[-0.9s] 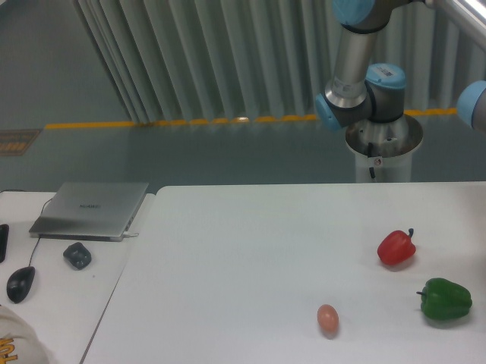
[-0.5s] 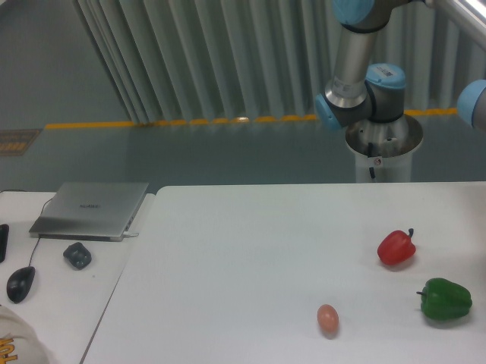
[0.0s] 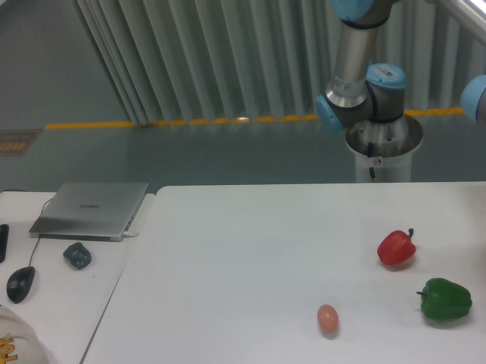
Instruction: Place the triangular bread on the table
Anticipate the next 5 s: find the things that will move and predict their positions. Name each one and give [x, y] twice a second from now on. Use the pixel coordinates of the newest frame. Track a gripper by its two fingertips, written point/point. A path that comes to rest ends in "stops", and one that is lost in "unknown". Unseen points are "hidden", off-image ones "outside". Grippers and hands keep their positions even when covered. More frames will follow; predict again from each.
triangular bread: hidden hidden hidden hidden hidden hidden hidden hidden [466, 261] [465, 278] [465, 279]
green bell pepper: [446, 300] [446, 300] [446, 300] [446, 300] [446, 300] [446, 300] [446, 300] [446, 300] [445, 301] [443, 313] [443, 315]
gripper: outside outside outside outside outside outside outside outside [480, 240]/[448, 213] outside/[465, 218] outside

